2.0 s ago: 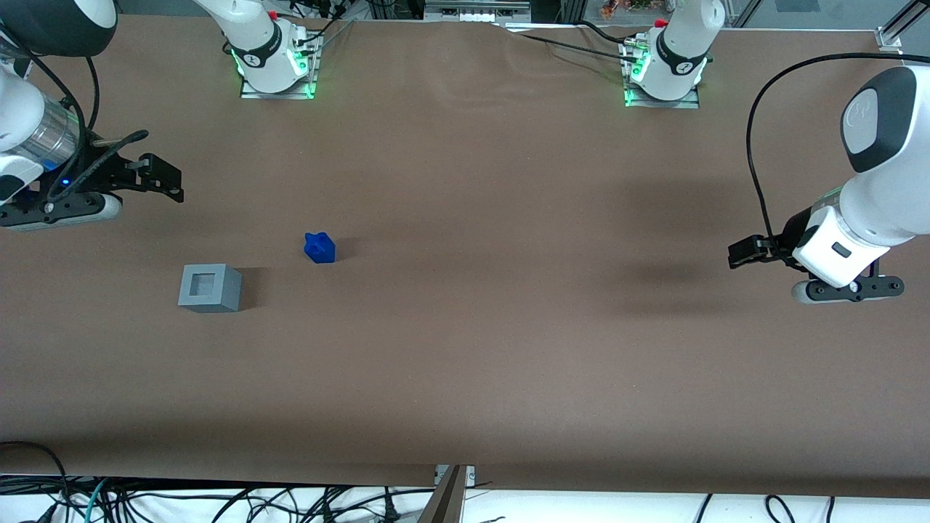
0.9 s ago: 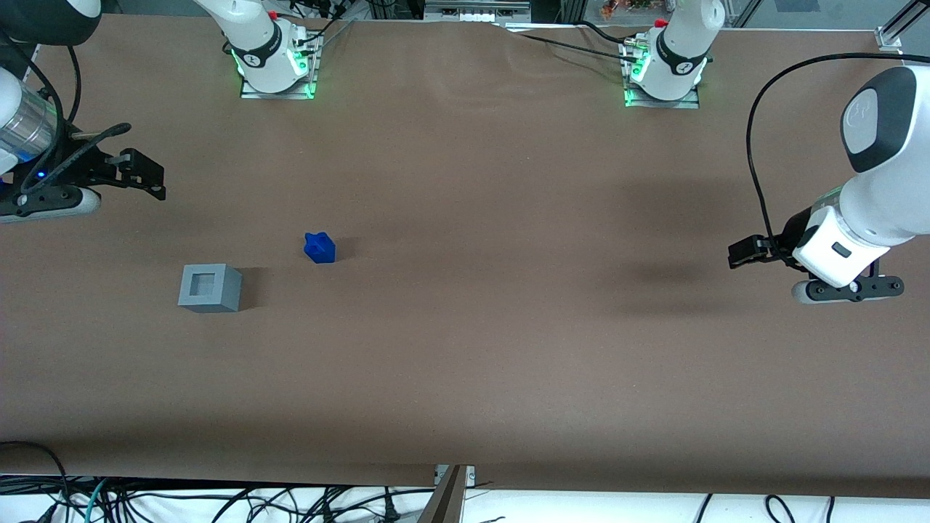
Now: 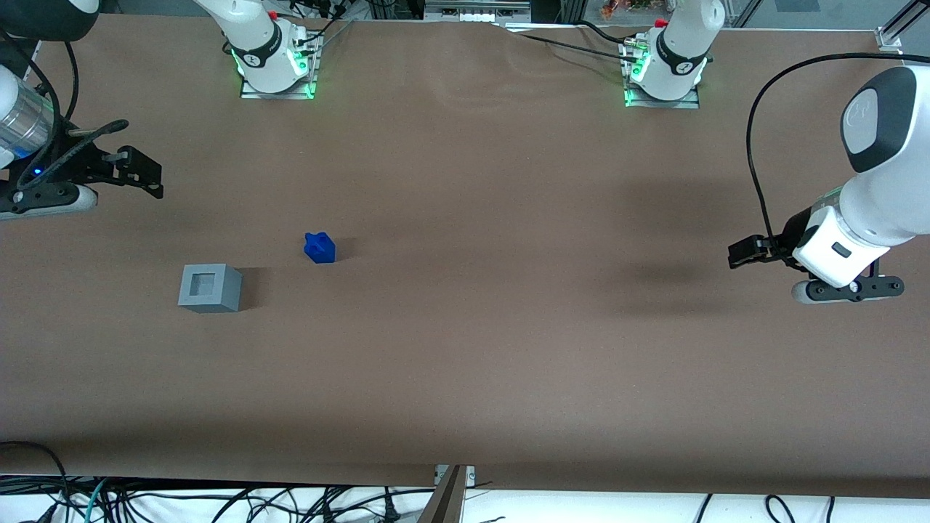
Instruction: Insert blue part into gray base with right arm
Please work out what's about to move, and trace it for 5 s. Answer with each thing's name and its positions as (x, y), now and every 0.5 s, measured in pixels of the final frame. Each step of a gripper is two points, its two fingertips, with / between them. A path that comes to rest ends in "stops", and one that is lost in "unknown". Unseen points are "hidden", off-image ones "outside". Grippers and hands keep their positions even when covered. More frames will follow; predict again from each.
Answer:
left gripper: (161, 198)/(160, 171) (158, 198)/(157, 171) (162, 200)/(160, 174) (165, 202)/(164, 177) (197, 211)/(197, 187) (246, 227)/(247, 206) (300, 237)/(300, 221) (332, 240)/(333, 225) (340, 241)/(341, 227) (344, 245)/(345, 231) (336, 246)/(336, 235)

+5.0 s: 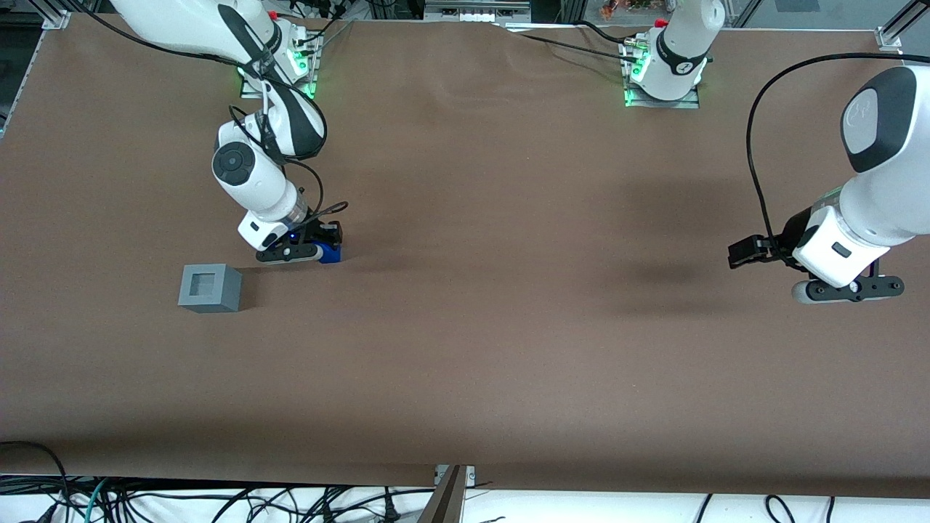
blue part: (325, 250) (297, 264) (247, 272) (196, 279) (186, 280) (188, 280) stops
left gripper: (339, 245)/(339, 234) (312, 257)/(312, 245) (261, 266)/(260, 253) (210, 274)/(208, 261) (199, 276)/(198, 263) (201, 276)/(200, 263) (204, 277)/(203, 264) stops

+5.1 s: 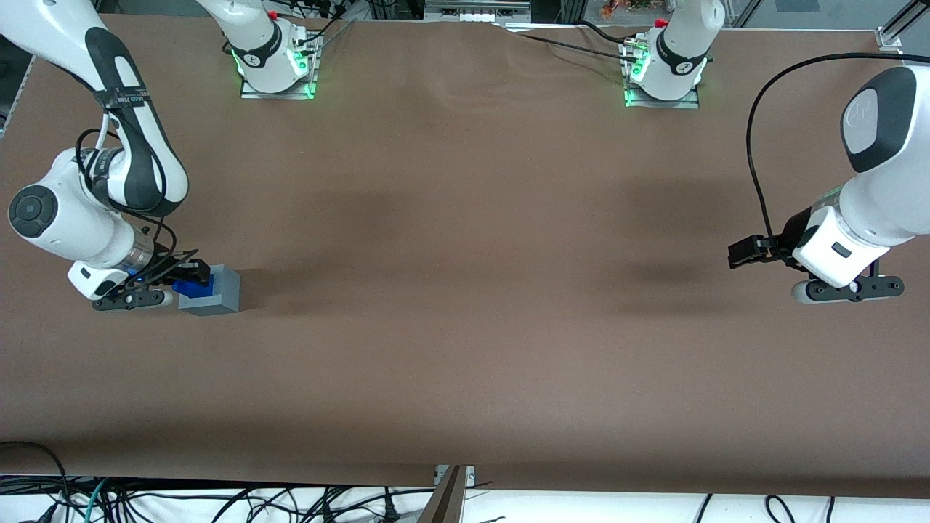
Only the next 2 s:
left gripper: (208, 282)/(208, 269) (205, 284)/(205, 269) (216, 273)/(216, 253) (198, 227)/(197, 202) (181, 193)/(180, 165)

